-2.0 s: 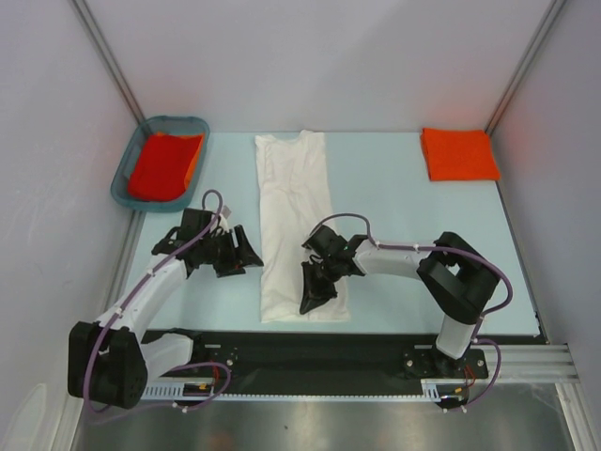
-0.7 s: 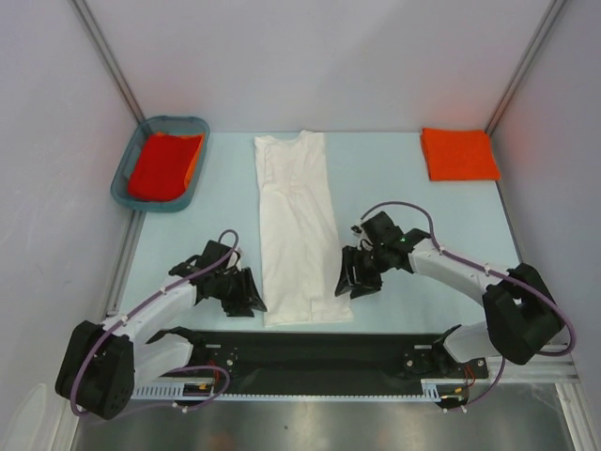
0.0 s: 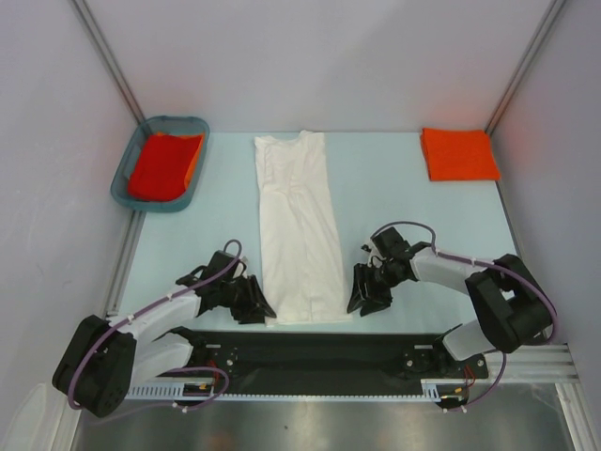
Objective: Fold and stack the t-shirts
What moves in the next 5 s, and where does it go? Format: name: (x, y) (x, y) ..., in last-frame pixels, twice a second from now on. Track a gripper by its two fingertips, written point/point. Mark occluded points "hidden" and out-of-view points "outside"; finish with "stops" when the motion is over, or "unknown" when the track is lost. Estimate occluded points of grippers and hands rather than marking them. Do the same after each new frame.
white t-shirt with black print: (300, 230) (300, 230) (300, 230) (300, 232) (297, 207) (296, 197) stops
robot's left gripper: (266, 320)/(274, 315) (266, 321)/(274, 316) (267, 321)/(268, 321) (267, 323)/(267, 323) (270, 239)/(270, 239) (263, 206)/(263, 206) (261, 196)/(261, 196) (258, 195)/(264, 189) (250, 188)/(261, 182) (284, 204)/(290, 199) (272, 194)/(283, 188)
robot's right gripper: (348, 310)/(360, 313) (345, 311)/(355, 313) (347, 317)/(349, 317) (349, 320)/(349, 320) (335, 228)/(335, 228) (329, 193)/(329, 193) (327, 189)/(327, 189) (326, 183)/(331, 187) (338, 182)/(346, 187) (314, 192)/(315, 192) (339, 185)/(341, 187)

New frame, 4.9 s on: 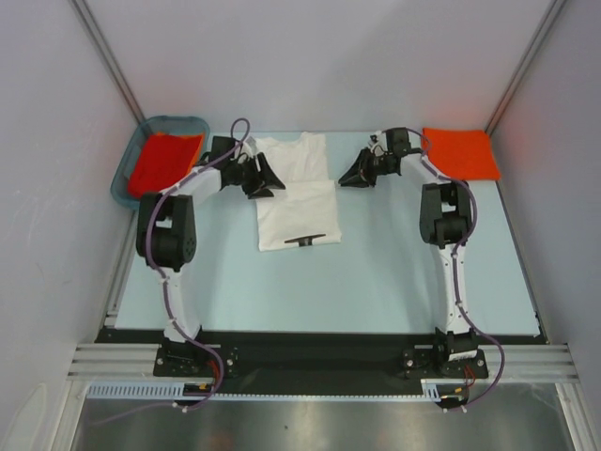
robot's left gripper: (274, 194)/(285, 188) (276, 246)/(282, 242) (264, 255)/(272, 250) (269, 240)/(276, 233) (252, 254)/(263, 238) (258, 263)/(263, 247) (257, 255)/(259, 243) (257, 251)/(259, 242) (258, 252)/(260, 242) (261, 250)/(263, 243) (262, 250)/(262, 250)
robot's right gripper: (338, 183)/(340, 185) (310, 235)/(311, 236) (349, 245)/(350, 246) (311, 226)/(313, 228) (329, 238)/(339, 248) (331, 238)/(337, 247) (334, 236)/(339, 245) (336, 236)/(339, 244) (336, 236)/(339, 243) (336, 237)/(339, 243) (339, 242)/(339, 242)

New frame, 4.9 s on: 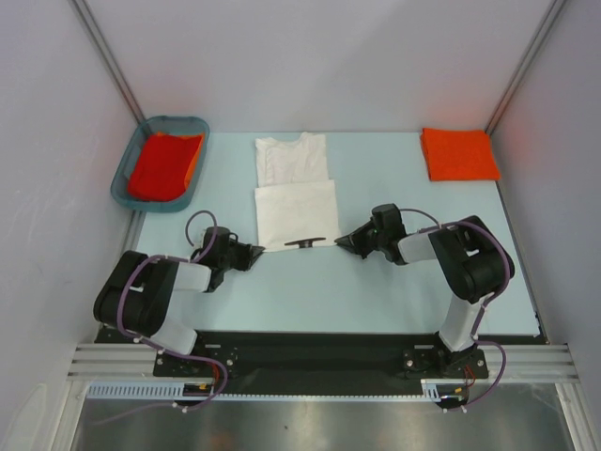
white t-shirt with black print: (296, 194) (295, 218) (299, 237) (299, 241) (299, 222) (299, 213) stops
robot's left gripper: (262, 249)/(262, 249) (255, 275)/(255, 275) (248, 290)/(248, 290) (240, 284)/(240, 284) (244, 209)/(244, 209) (255, 176)/(255, 176) (262, 172)/(262, 172) (260, 175)/(265, 169) (263, 175)/(270, 170) (290, 193)/(293, 189) (275, 188)/(281, 184)
robot's right gripper: (338, 242)/(338, 242) (340, 267)/(340, 267) (342, 289)/(342, 289) (346, 283)/(346, 283) (341, 206)/(341, 206) (342, 182)/(342, 182) (343, 180)/(343, 180) (342, 179)/(344, 183) (351, 170)/(359, 180) (327, 187)/(328, 189) (330, 177)/(333, 181)

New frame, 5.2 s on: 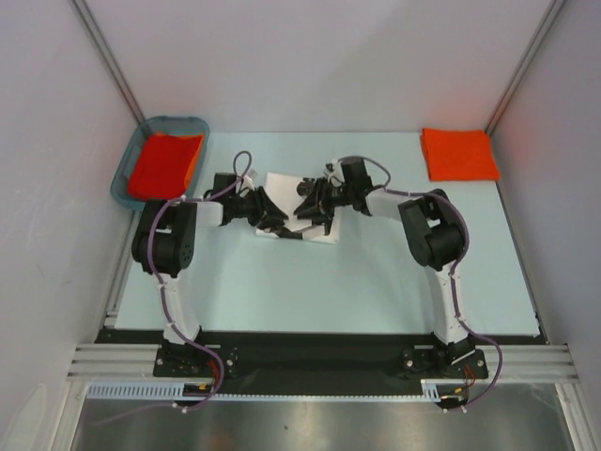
robot's left gripper: (283, 221)/(287, 217) (270, 216)/(276, 213) (265, 231)/(270, 226) (253, 235)/(261, 229) (275, 272)/(285, 255) (288, 257)/(294, 242) (315, 261)/(321, 246) (323, 250)/(325, 238) (325, 246)/(327, 237) (322, 242)/(322, 242) (319, 227)/(319, 227)
robot's right gripper: (297, 212)/(299, 215) (328, 214)/(331, 218) (318, 232)/(321, 236) (345, 233)/(356, 240) (341, 247)/(357, 260) (338, 243)/(349, 256) (385, 221)/(397, 236) (393, 217)/(405, 232) (396, 209)/(408, 224) (372, 207)/(388, 224) (337, 193)/(350, 208)

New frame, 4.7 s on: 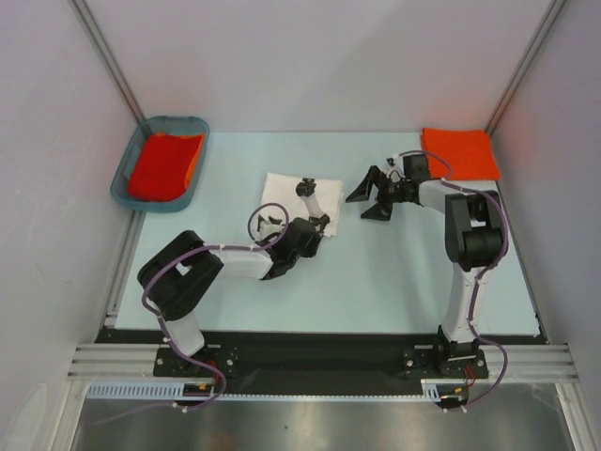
white t-shirt with black print: (300, 206) (298, 202) (298, 201) (306, 208) (348, 198) (403, 181) (446, 165) (450, 153) (453, 144) stops
robot's left gripper: (321, 232)/(321, 232) (315, 220)/(315, 220) (313, 219)/(313, 219) (310, 236)/(312, 228) (275, 247)/(284, 241) (263, 252)/(273, 248) (267, 259)/(277, 256) (270, 254)/(279, 251) (272, 255)/(281, 252) stops
robot's right gripper: (348, 200)/(362, 215) (331, 193)/(344, 211) (323, 193)/(333, 210) (333, 201)/(333, 201) (393, 200)/(393, 200) (450, 154)/(450, 154) (459, 139)/(459, 139) (468, 120)/(468, 120) (471, 117)/(471, 117) (472, 116)/(472, 116) (481, 118)/(481, 118)

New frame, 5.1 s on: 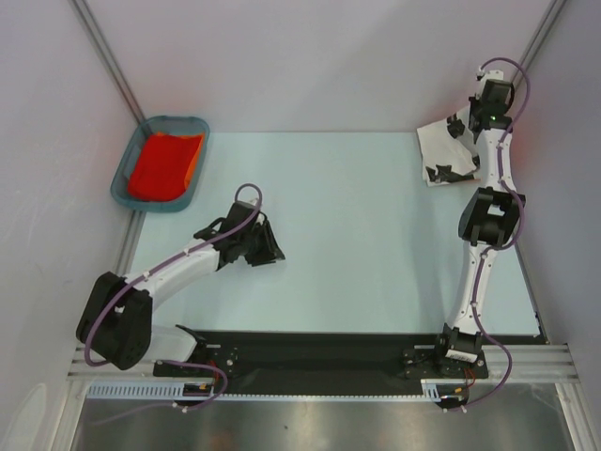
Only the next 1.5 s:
robot's left gripper: (275, 259)/(283, 257) (274, 260)/(282, 257) (268, 254)/(279, 250) (252, 275)/(261, 266)
robot's right gripper: (481, 121)/(481, 121) (479, 121)/(494, 121) (461, 114)/(492, 117) (362, 194)/(382, 208)

